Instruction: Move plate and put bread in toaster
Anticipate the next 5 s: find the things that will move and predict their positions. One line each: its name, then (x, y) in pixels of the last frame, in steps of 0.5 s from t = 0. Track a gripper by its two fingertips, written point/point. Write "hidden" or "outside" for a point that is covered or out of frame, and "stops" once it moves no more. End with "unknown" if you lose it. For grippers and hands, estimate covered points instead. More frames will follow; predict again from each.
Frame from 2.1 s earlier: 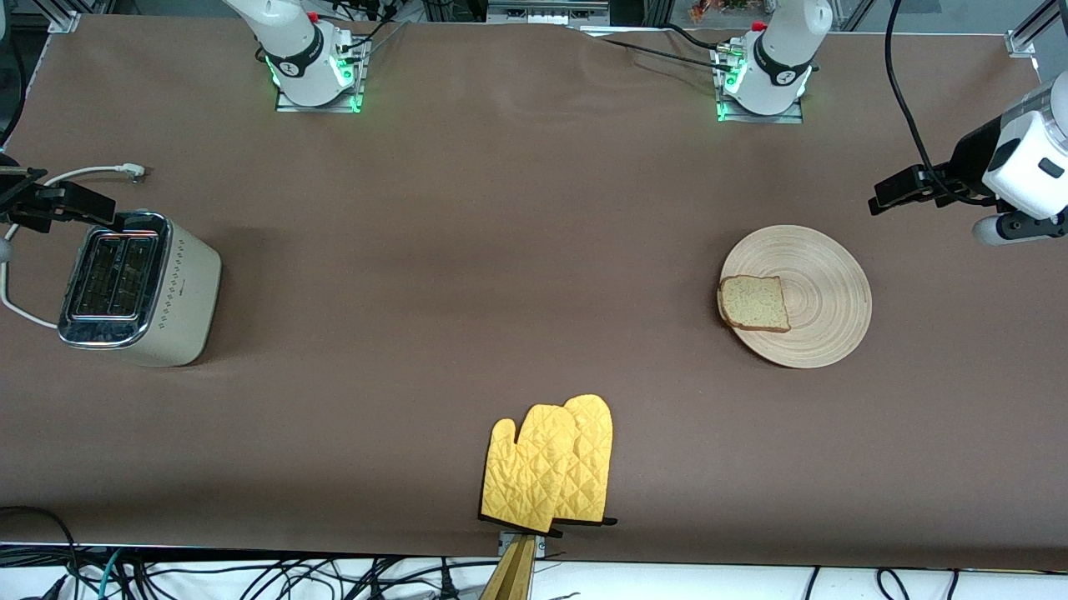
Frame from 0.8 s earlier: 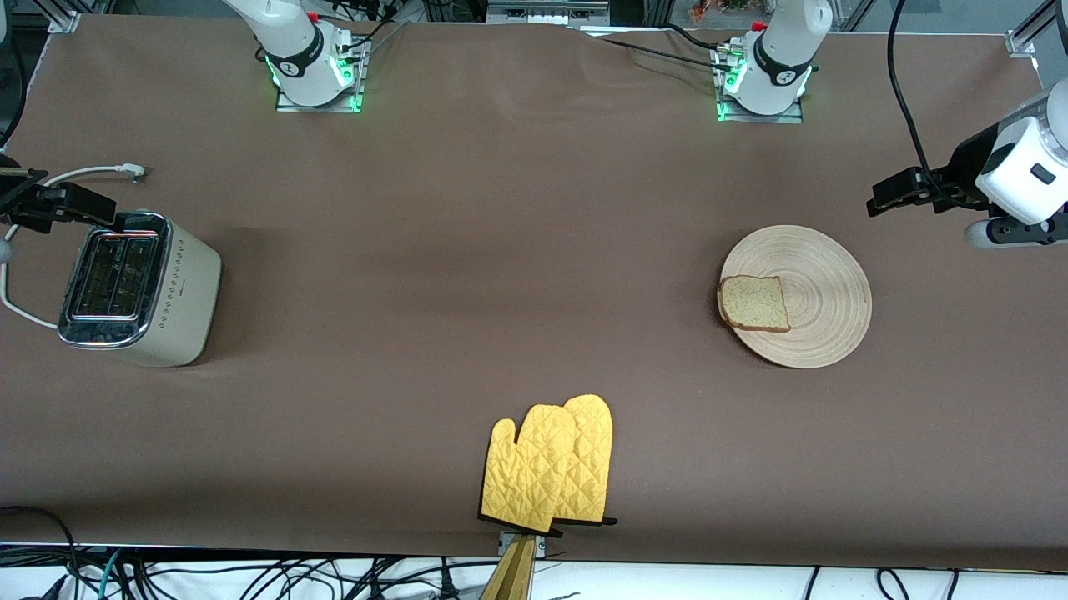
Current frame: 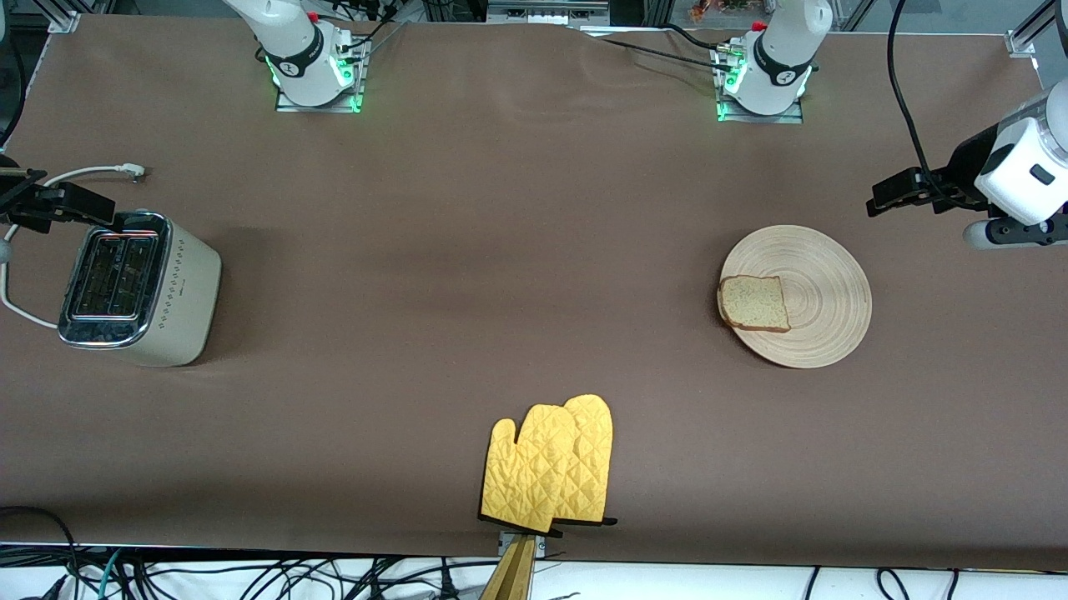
robot's left gripper: (871, 209)/(931, 206) (871, 210)/(931, 207) (914, 254)/(968, 253) (921, 283)/(956, 282) (894, 293)/(911, 294) (871, 297)/(881, 300) (856, 296)/(860, 301) (859, 290)/(860, 299) (852, 291)/(853, 302) (848, 294)/(849, 303) (842, 296)/(843, 302)

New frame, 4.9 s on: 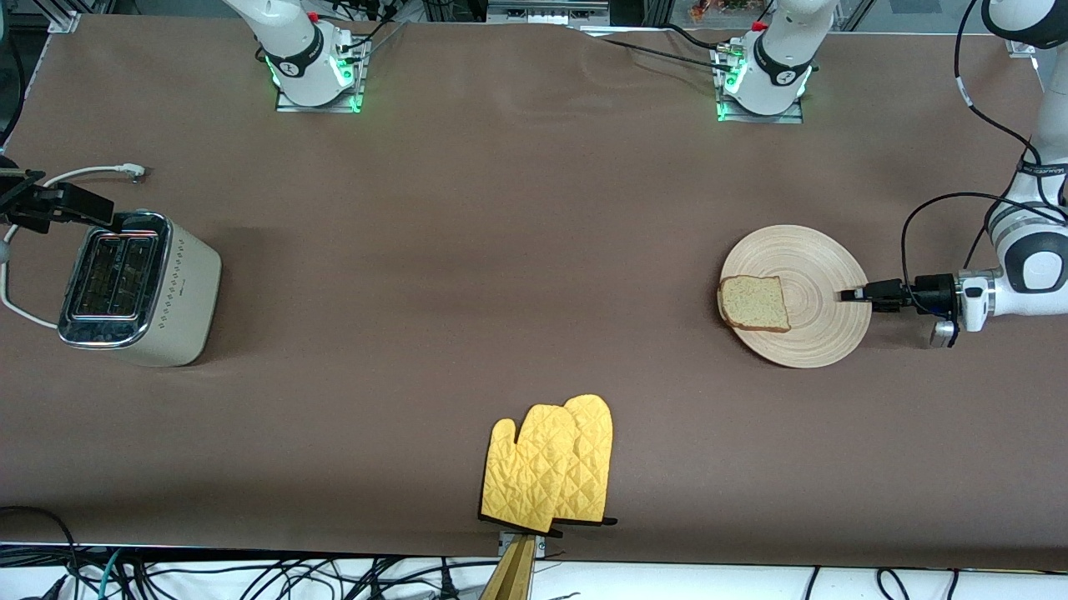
round wooden plate: (794, 297) (794, 297) (794, 297) (792, 297) (774, 303) (730, 316) (652, 322) (567, 317) (528, 308) stops
slice of bread: (754, 303) (754, 303) (754, 303) (752, 304) (728, 309) (685, 321) (605, 323) (521, 325) (486, 318) stops
robot's left gripper: (842, 296)/(844, 302) (840, 298)/(841, 302) (838, 298)/(838, 301) (837, 299)/(838, 301) (821, 309)/(821, 311) (779, 325)/(779, 326) (701, 331)/(701, 333) (618, 325)/(619, 326) (575, 311)/(577, 312) stops
robot's right gripper: (51, 226)/(117, 227) (51, 226)/(117, 227) (51, 226)/(117, 227) (51, 226)/(117, 227) (51, 226)/(117, 227) (51, 226)/(117, 227) (51, 227)/(117, 227) (53, 232)/(120, 232) (56, 234)/(123, 235) (117, 261)/(173, 261) (236, 325)/(281, 326)

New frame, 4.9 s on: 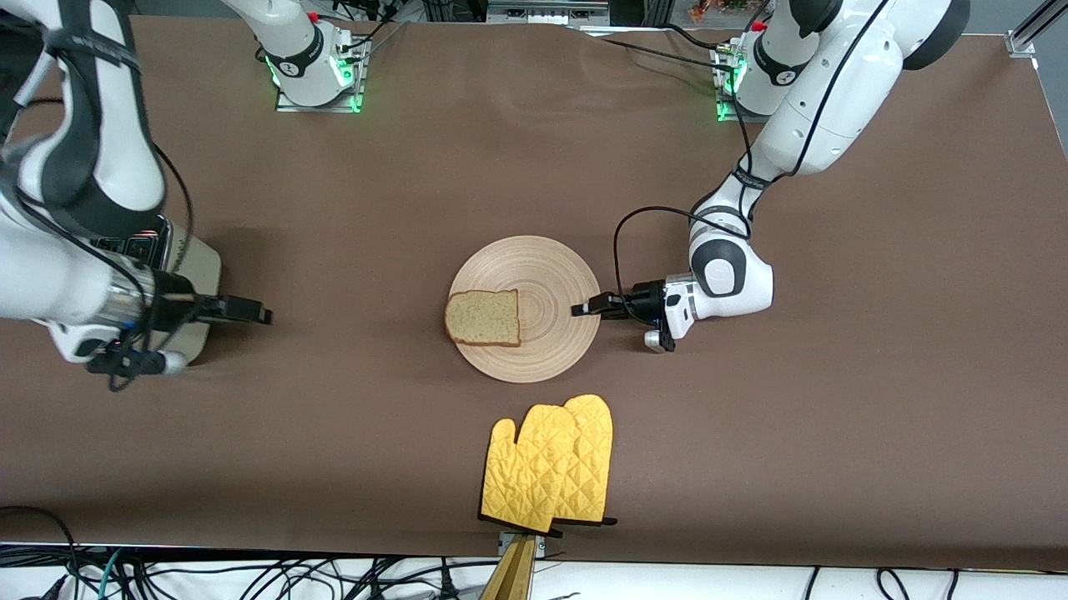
robot's left gripper: (573, 311)/(575, 312) (581, 321)/(592, 327) (658, 350)/(670, 356) (753, 345)/(775, 348) (786, 312)/(827, 313) (847, 263)/(904, 264) (884, 215)/(949, 210) (897, 180)/(969, 174) (898, 184)/(968, 178) stops
robot's right gripper: (220, 317)/(265, 317) (320, 359)/(357, 363) (394, 367)/(432, 373) (432, 347)/(470, 354) (446, 324)/(484, 330) (438, 316)/(477, 321) (437, 307)/(477, 310) (437, 306)/(477, 308) stops

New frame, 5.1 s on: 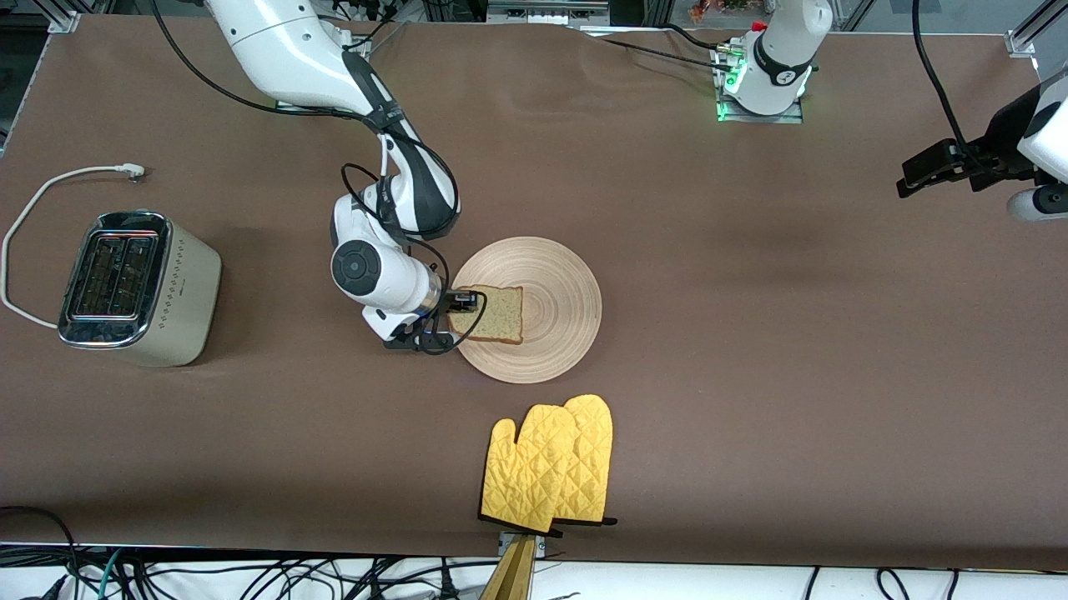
slice of bread: (486, 313) (492, 315) (495, 315) (471, 318) (388, 310) (261, 285) (142, 262) (120, 267) (98, 272) (86, 277) (96, 280)
robot's right gripper: (447, 308)/(471, 307) (455, 310)/(461, 309) (460, 309)/(461, 309) (441, 313)/(441, 313) (365, 296)/(366, 296) (235, 259)/(236, 259) (92, 240)/(93, 241) (21, 240)/(22, 240) (33, 258)/(34, 258) (41, 265)/(42, 265) (55, 277)/(57, 277)

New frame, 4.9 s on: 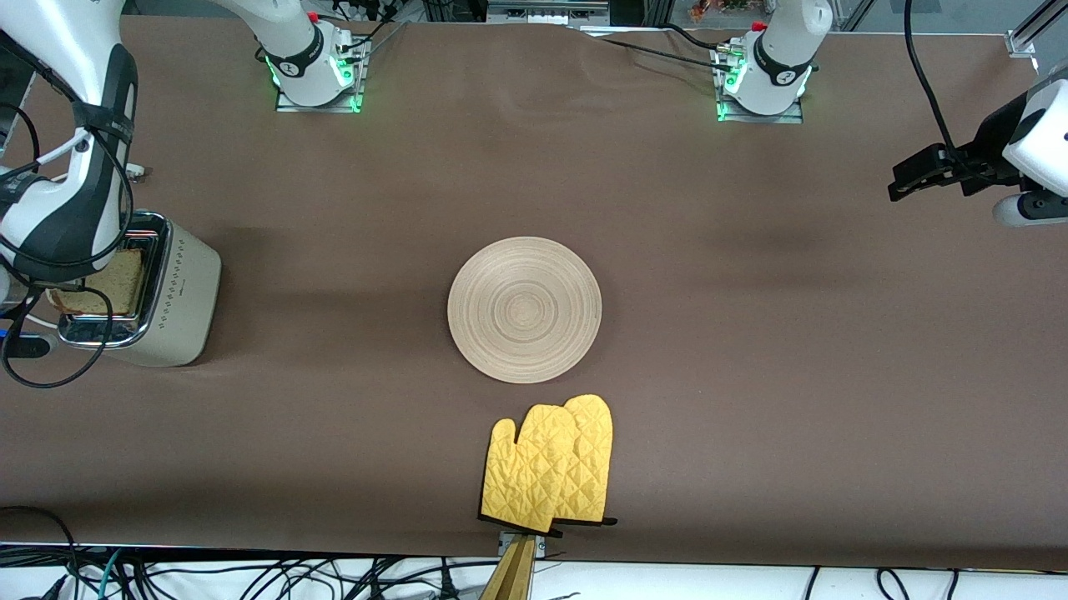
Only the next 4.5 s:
slice of bread: (95, 280) (103, 280) (110, 280) hidden (117, 277) stops
robot's right gripper: (54, 276)/(55, 276) (70, 282)/(71, 282) (89, 287)/(90, 287) (102, 289)/(116, 290) (71, 288)/(129, 294) (59, 274)/(124, 281) (60, 254)/(128, 255) (92, 263)/(154, 260) (111, 249)/(172, 247) (75, 249)/(139, 248)

